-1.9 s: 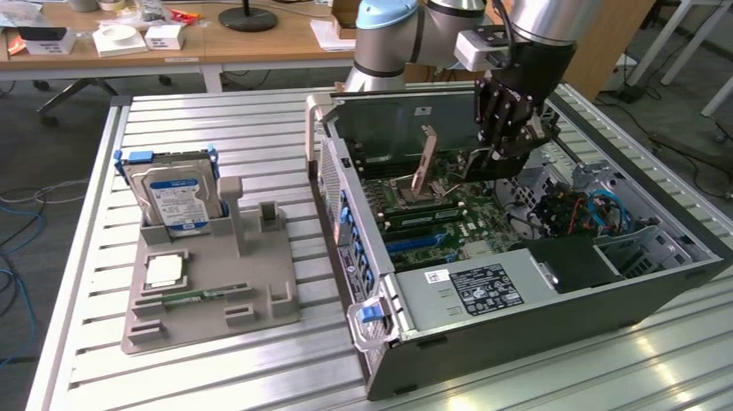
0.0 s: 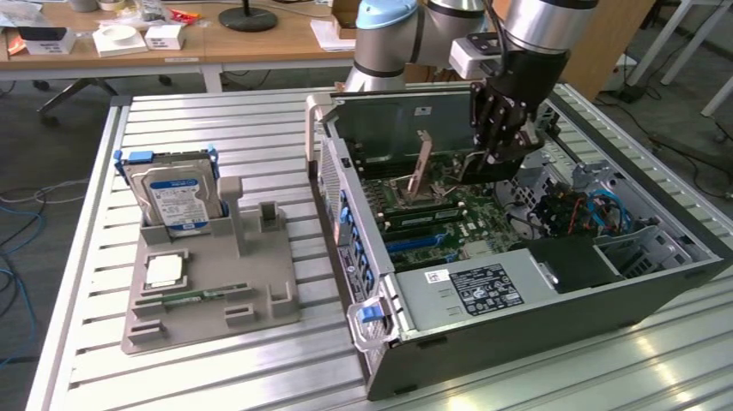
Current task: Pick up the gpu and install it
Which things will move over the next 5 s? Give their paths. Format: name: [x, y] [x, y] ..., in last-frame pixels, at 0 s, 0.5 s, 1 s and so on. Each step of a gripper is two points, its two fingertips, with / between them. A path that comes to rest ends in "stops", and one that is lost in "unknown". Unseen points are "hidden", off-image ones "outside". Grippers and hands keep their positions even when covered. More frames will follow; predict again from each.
graphics card with metal bracket: [465, 171] [463, 172] [461, 173] [459, 175] [457, 177] [456, 177] [454, 178] [448, 179] [439, 180] [433, 181] [429, 182]
gripper: [477, 165]/[483, 173] [474, 166]/[480, 174] [472, 166]/[478, 174] [472, 168]/[477, 177] [470, 172]/[476, 180] [470, 172]/[476, 180] [468, 172]/[473, 180] [462, 173]/[467, 181] [454, 174]/[459, 183] [445, 176]/[450, 184] [440, 177]/[445, 185]

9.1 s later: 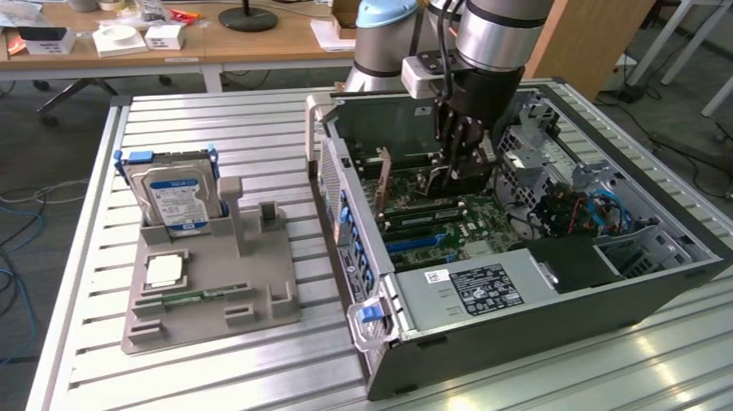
graphics card with metal bracket: [429, 185] [429, 186] [429, 186] [429, 188] [428, 191] [427, 194] [427, 196] [427, 198] stops
gripper: [444, 179]/[449, 188] [444, 180]/[449, 188] [444, 180]/[449, 188] [444, 182]/[448, 191] [443, 184]/[448, 193] [442, 187]/[447, 196] [441, 190]/[445, 199] [440, 193]/[444, 202] stops

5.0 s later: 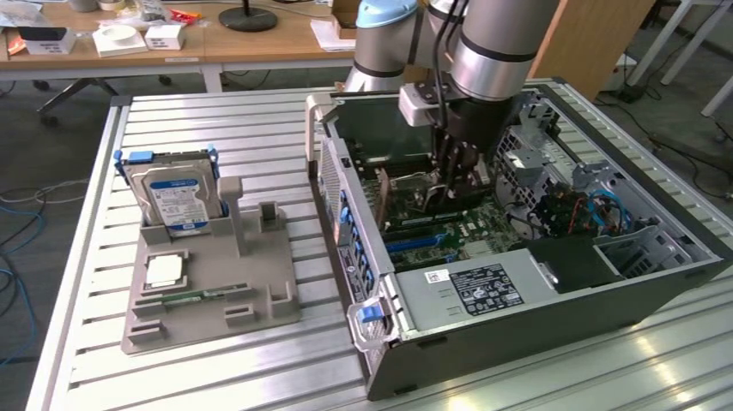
graphics card with metal bracket: [427, 202] [428, 204] [428, 205] [428, 207] [426, 210] [424, 213] [423, 215] [423, 216] [421, 218] stops
gripper: [442, 197]/[446, 206] [443, 199]/[447, 207] [443, 200]/[448, 208] [442, 202]/[447, 210] [441, 205]/[445, 214] [439, 209]/[444, 218] [439, 210]/[443, 219] [437, 210]/[442, 219] [436, 213]/[441, 221] stops

